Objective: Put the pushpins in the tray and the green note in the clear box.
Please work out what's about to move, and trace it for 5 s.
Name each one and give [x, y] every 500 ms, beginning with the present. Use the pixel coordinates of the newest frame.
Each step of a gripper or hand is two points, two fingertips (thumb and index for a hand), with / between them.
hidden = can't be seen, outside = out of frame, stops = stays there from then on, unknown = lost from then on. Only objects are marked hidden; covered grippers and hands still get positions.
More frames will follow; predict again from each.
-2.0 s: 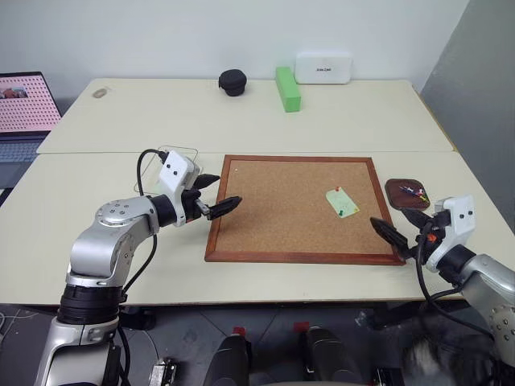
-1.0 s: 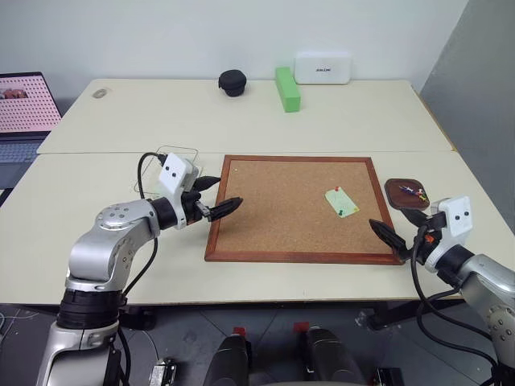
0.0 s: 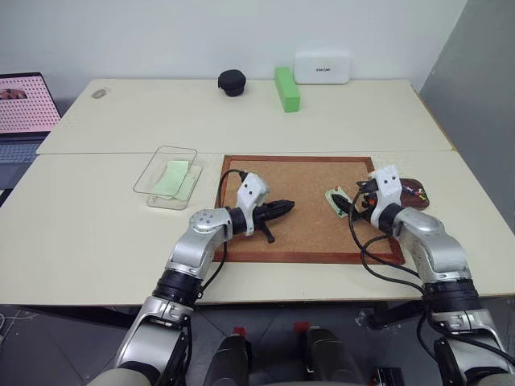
left gripper: [295, 204]/[294, 203] [296, 212]/[295, 210] [296, 216]/[295, 215] stops
right gripper: [332, 195]/[356, 183] [328, 188]/[346, 180] [329, 183]/[336, 179] [331, 182]/[334, 180] [335, 176]/[337, 174] [336, 177]/[338, 175] [337, 180]/[339, 179] [338, 184]/[339, 183] [346, 179]/[348, 178] [344, 187]/[345, 186] [354, 167]/[356, 166]
human hand: outside outside outside outside outside outside outside outside outside [27, 169]/[35, 162] [27, 153]/[38, 142]

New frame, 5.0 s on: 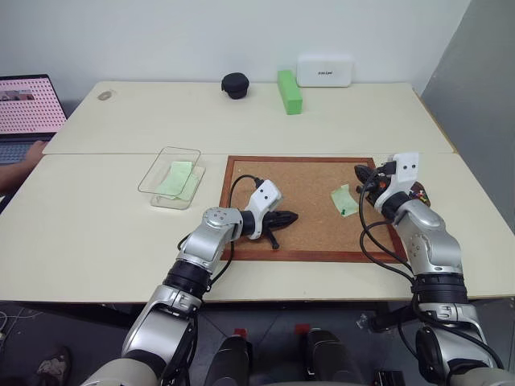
right gripper: [354, 167]/[356, 166] [380, 171]/[382, 170] [406, 186]/[409, 184] [402, 184]/[409, 181] [369, 188]/[392, 181] [340, 204]/[360, 195] [336, 206]/[356, 197] [346, 198]/[368, 192] [349, 202]/[358, 199] [351, 199]/[353, 198] [356, 187]/[358, 186]
human hand: [27, 153]/[38, 142] [16, 155]/[22, 142] outside outside [2, 166]/[16, 159] outside outside outside outside outside outside

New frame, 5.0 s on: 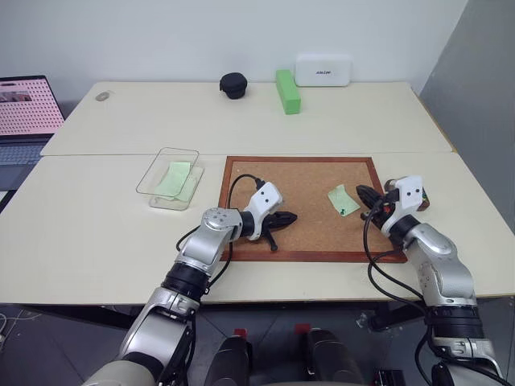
green paper note: [344, 200] [344, 200] [344, 200] [344, 200] [344, 200] [344, 200] [344, 200] [344, 199] [350, 186] [343, 203] [328, 188]
left gripper: [298, 217]/[297, 216] [298, 217]/[297, 216] [298, 217]/[297, 216] [298, 217]/[297, 216] [298, 217]/[298, 216] [298, 217]/[297, 216] [298, 217]/[297, 216] [298, 217]/[297, 216] [300, 216]/[299, 214] [314, 171]/[311, 174] [319, 183]/[316, 186]
right gripper: [356, 187]/[358, 186] [401, 186]/[403, 184] [398, 188]/[406, 184] [387, 187]/[410, 179] [342, 194]/[368, 183] [333, 206]/[348, 198] [333, 205]/[341, 200] [336, 201]/[339, 199] [341, 189]/[344, 187] [335, 180]/[337, 178] [331, 165]/[334, 162]

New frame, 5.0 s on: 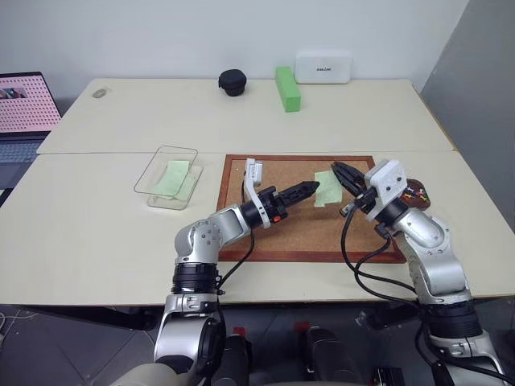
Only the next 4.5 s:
green paper note: [328, 188] [324, 185] [321, 186] [318, 185] [320, 197] [332, 214] [335, 214] [332, 211] [234, 146] [159, 129]
left gripper: [319, 183]/[316, 186] [319, 179]/[316, 183] [317, 180]/[314, 184] [314, 181]/[312, 183] [318, 192]/[316, 192] [332, 207]/[330, 206] [335, 207]/[332, 206] [332, 205]/[329, 203] [235, 144]/[232, 144] [162, 132]/[158, 132]
right gripper: [331, 165]/[334, 162] [328, 161]/[331, 158] [325, 158]/[327, 156] [322, 158]/[324, 155] [356, 164]/[358, 162] [400, 185]/[402, 183] [402, 186]/[406, 183] [385, 185]/[407, 179] [317, 188]/[346, 165] [289, 194]/[311, 165]

